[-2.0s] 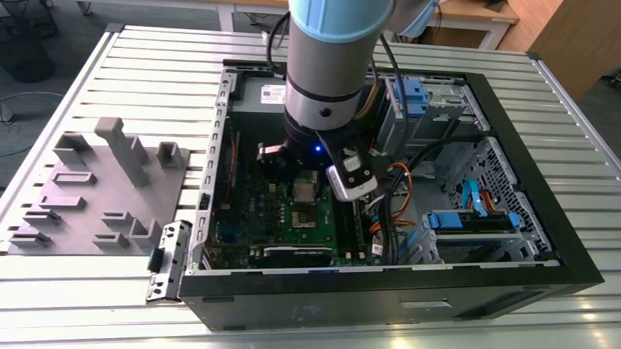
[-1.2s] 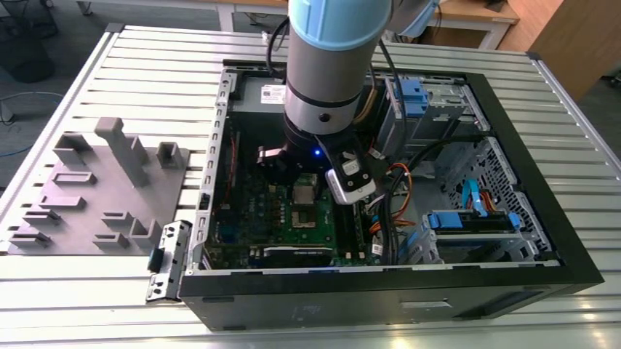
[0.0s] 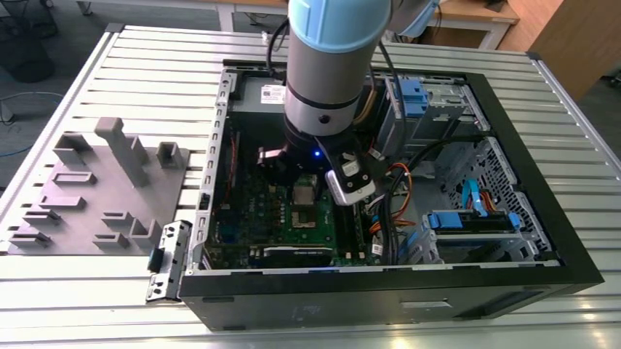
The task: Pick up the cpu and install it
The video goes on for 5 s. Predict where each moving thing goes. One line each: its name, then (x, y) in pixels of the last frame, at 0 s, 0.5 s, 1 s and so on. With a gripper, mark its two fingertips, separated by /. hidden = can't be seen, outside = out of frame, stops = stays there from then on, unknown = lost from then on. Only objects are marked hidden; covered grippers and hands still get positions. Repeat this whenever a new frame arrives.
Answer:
square silver CPU: (304, 195) (303, 197) (303, 198) (302, 199) (302, 200) (302, 201) (302, 204) (302, 207) (302, 209) stops
gripper: (320, 199)/(296, 199) (319, 201)/(296, 201) (319, 202)/(295, 202) (319, 203)/(295, 203) (318, 203)/(295, 203) (318, 205)/(295, 205) (318, 207)/(295, 207) (318, 211)/(295, 211) (319, 213)/(296, 213) stops

